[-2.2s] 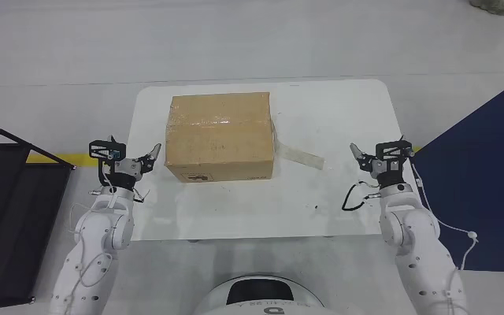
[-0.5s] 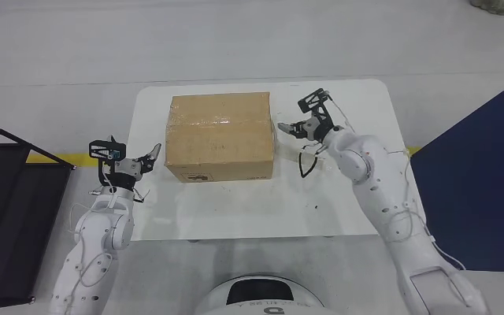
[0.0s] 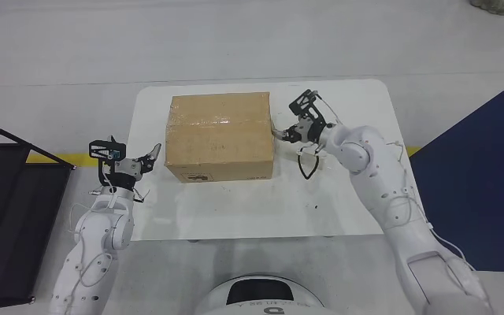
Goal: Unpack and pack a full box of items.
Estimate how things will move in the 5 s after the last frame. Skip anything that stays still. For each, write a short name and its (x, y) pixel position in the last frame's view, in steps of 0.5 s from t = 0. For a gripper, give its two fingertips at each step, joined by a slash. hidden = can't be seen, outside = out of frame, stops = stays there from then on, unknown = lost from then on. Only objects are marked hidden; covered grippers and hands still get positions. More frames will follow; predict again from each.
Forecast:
brown cardboard box: (220, 137) (217, 138) (212, 150) (212, 150) (212, 150) (211, 150) (211, 150) (212, 145) (214, 140) stops
robot's left gripper: (109, 138)/(161, 145) (109, 138)/(161, 145) (109, 138)/(161, 145) (109, 138)/(161, 145) (107, 134)/(158, 142) (130, 142)/(169, 168) (100, 128)/(147, 142) (114, 130)/(159, 141) (102, 130)/(148, 140) (83, 134)/(129, 140) (72, 117)/(127, 128)
robot's right gripper: (268, 134)/(295, 110) (259, 139)/(278, 112) (255, 173)/(261, 134) (256, 148)/(285, 113) (250, 140)/(280, 108) (253, 134)/(285, 104) (252, 123)/(286, 95) (249, 128)/(281, 95) (250, 81)/(296, 57) (248, 72)/(291, 58) (229, 72)/(269, 60)

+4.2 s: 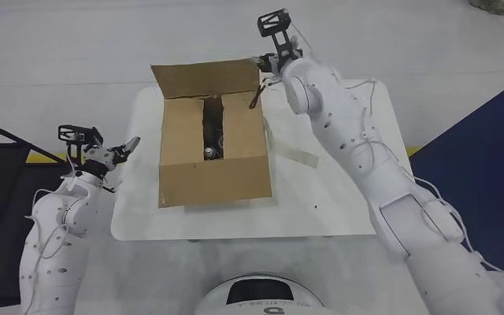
brown cardboard box: (214, 138) (214, 137) (214, 136) (214, 135) (214, 135) (214, 135) (214, 135) (214, 135) (216, 139) (218, 156) (218, 160)
small spray can: (209, 154) (209, 154) (209, 154) (209, 154) hidden hidden hidden hidden hidden (212, 182) (212, 182)
dark hollow metal cylinder: (218, 128) (218, 128) (218, 128) (218, 128) hidden hidden hidden hidden hidden hidden (228, 152)
round silver metal part: (226, 143) (226, 143) (226, 143) (226, 143) hidden hidden hidden hidden hidden hidden (231, 169)
robot's left gripper: (93, 131)/(140, 139) (79, 134)/(126, 139) (98, 103)/(156, 129) (120, 103)/(174, 134) (152, 111)/(194, 147) (189, 115)/(222, 152) (210, 139)/(231, 184) (185, 109)/(217, 148) (204, 121)/(228, 161) (215, 140)/(228, 187) (200, 132)/(223, 174)
robot's right gripper: (248, 60)/(294, 44) (250, 82)/(292, 69) (238, 72)/(272, 57) (253, 77)/(285, 59) (253, 78)/(284, 61) (290, 105)/(303, 86) (296, 106)/(306, 89) (291, 104)/(302, 87) (293, 103)/(304, 88) (292, 100)/(302, 86) (289, 99)/(299, 84)

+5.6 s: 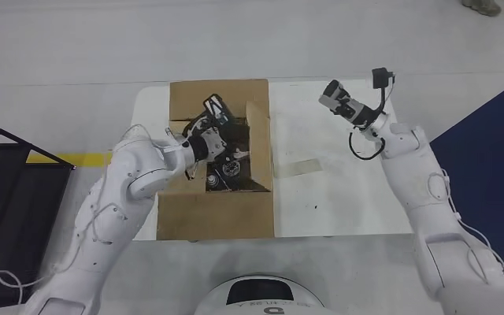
brown cardboard box: (218, 160) (225, 159) (225, 159) (225, 159) (225, 159) (225, 159) (225, 159) (230, 158) stops
small spray can: (213, 182) hidden (213, 182) (213, 182) (213, 182) (213, 182) (213, 182) (218, 181) (225, 179) stops
round silver metal part: (231, 169) hidden (231, 169) (231, 169) (231, 169) (231, 169) (231, 169) (236, 167) (242, 164) stops
robot's left gripper: (222, 112)/(252, 155) (268, 122)/(291, 167) (186, 95)/(233, 132) (92, 131)/(141, 141) (102, 144)/(145, 149) (103, 146)/(146, 151) (123, 155)/(165, 163) (135, 150)/(176, 162) (137, 138)/(180, 150) (68, 158)/(110, 153) (59, 152)/(105, 147)
robot's right gripper: (319, 98)/(326, 85) (360, 109)/(363, 96) (330, 107)/(335, 87) (311, 101)/(316, 81) (249, 115)/(265, 88) (216, 154)/(233, 118) (214, 172)/(225, 132) (200, 163)/(213, 123) (182, 153)/(199, 109) (162, 168)/(172, 126) (166, 164)/(174, 121)

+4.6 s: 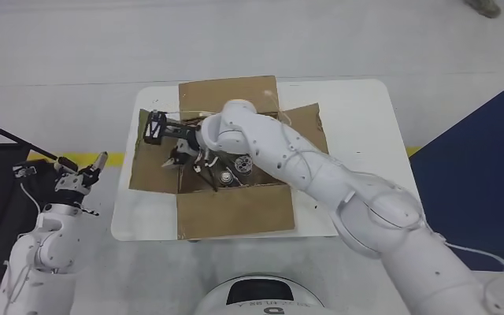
small spray can: (226, 179) (226, 179) (226, 179) (225, 178) (224, 177) (219, 169) (212, 153) (216, 142) (232, 139) (228, 146) (220, 155)
robot's left gripper: (64, 160)/(106, 154) (65, 146)/(112, 145) (88, 139)/(137, 145) stops
robot's right gripper: (162, 170)/(172, 129) (173, 162)/(178, 119) (211, 179)/(210, 138) (222, 182)/(220, 157) (224, 186)/(223, 160) (219, 173)/(219, 164) (208, 151)/(208, 140) (215, 139)/(216, 127) (236, 138)/(239, 127) (222, 146)/(224, 137) (216, 151)/(218, 143)

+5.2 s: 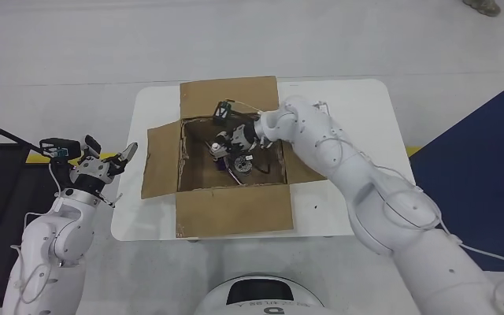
small spray can: (219, 156) (213, 161) (211, 166) (210, 172) stops
robot's right gripper: (214, 151)/(217, 144) (209, 162)/(217, 146) (206, 169)/(213, 142) (210, 184)/(216, 150) (211, 183)/(217, 155) (216, 160)/(216, 159) (223, 154)/(226, 141) (226, 152)/(229, 133) (227, 158)/(233, 121) (233, 165)/(239, 128) (232, 158)/(242, 126)

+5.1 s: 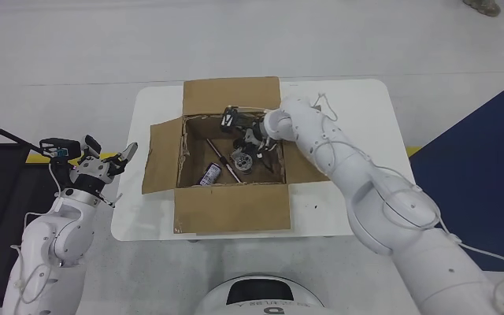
dark hollow metal cylinder: (239, 147) (239, 147) (239, 147) (240, 150) (244, 148) (340, 117) (363, 129) (367, 140) (361, 146) (355, 149) (355, 149)
robot's right gripper: (233, 157)/(242, 128) (235, 153)/(241, 137) (228, 145)/(231, 130) (236, 158)/(237, 139) (240, 156)/(242, 136) (338, 120)/(348, 105) (372, 123)/(383, 118) (364, 136)/(373, 134) (358, 142)/(368, 141) (352, 141)/(373, 137) (359, 128)/(381, 118)

